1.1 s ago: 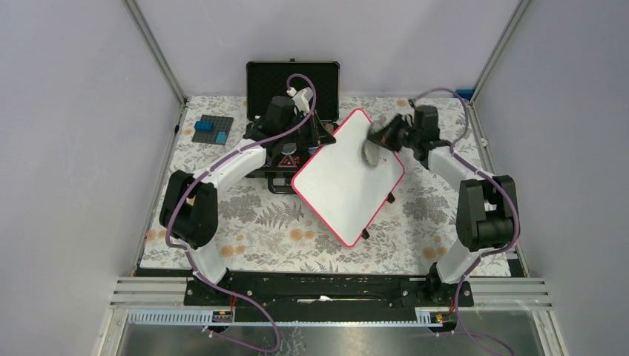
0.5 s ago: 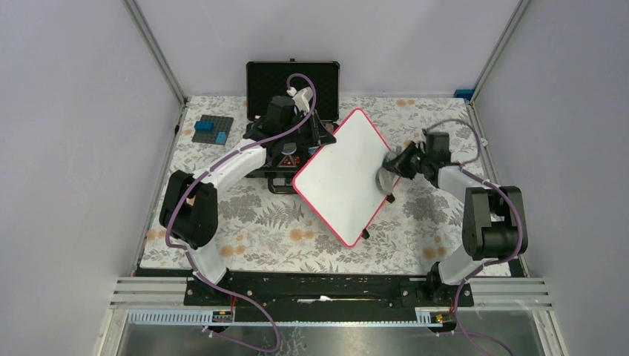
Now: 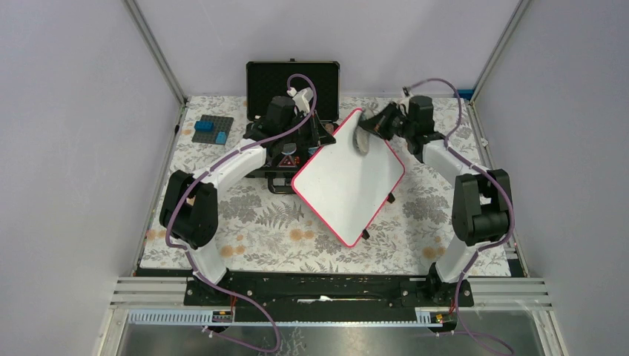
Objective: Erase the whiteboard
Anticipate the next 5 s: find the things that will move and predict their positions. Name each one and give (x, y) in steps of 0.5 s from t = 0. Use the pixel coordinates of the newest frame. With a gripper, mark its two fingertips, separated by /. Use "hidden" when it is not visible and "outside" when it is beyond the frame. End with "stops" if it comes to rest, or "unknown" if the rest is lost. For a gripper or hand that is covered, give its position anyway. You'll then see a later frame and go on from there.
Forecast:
grey cloth: (363, 135) (392, 165) (366, 137) (385, 165) (364, 185) (364, 196) (374, 213) (356, 219) (342, 225) (375, 222) (415, 204)
robot's left gripper: (334, 141)/(335, 141) (334, 140)/(335, 140) (333, 143)/(334, 142) (333, 142)/(334, 142) (334, 142)/(335, 142) (335, 142)/(335, 142) (335, 142)/(336, 142) (336, 142)/(336, 142) (336, 143)/(336, 143) (337, 143)/(337, 143) (336, 154)/(347, 154)
robot's right gripper: (361, 125)/(361, 125) (391, 157)/(391, 157) (357, 121)/(357, 121) (388, 160)/(388, 160) (355, 177)/(355, 177) (361, 191)/(361, 191) (369, 207)/(369, 207) (320, 189)/(320, 189) (335, 222)/(335, 222) (370, 212)/(370, 212) (415, 189)/(415, 189)

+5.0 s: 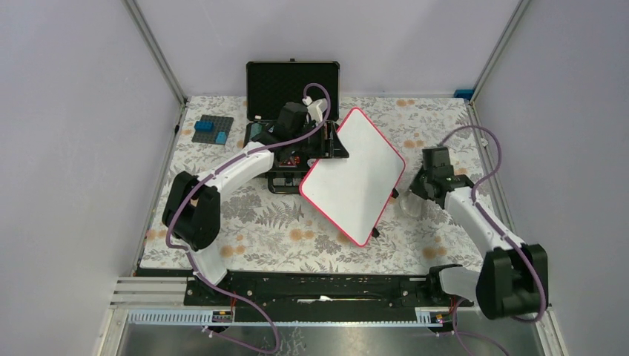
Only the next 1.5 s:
grey cloth: (414, 204) (432, 218) (431, 215) (430, 213)
robot's left gripper: (337, 154)/(347, 153) (332, 152)/(348, 152) (304, 132)/(329, 134) (246, 97)/(271, 101)
robot's right gripper: (414, 188)/(414, 188) (436, 205)/(444, 213) (428, 171)/(452, 188) (425, 146)/(449, 152)

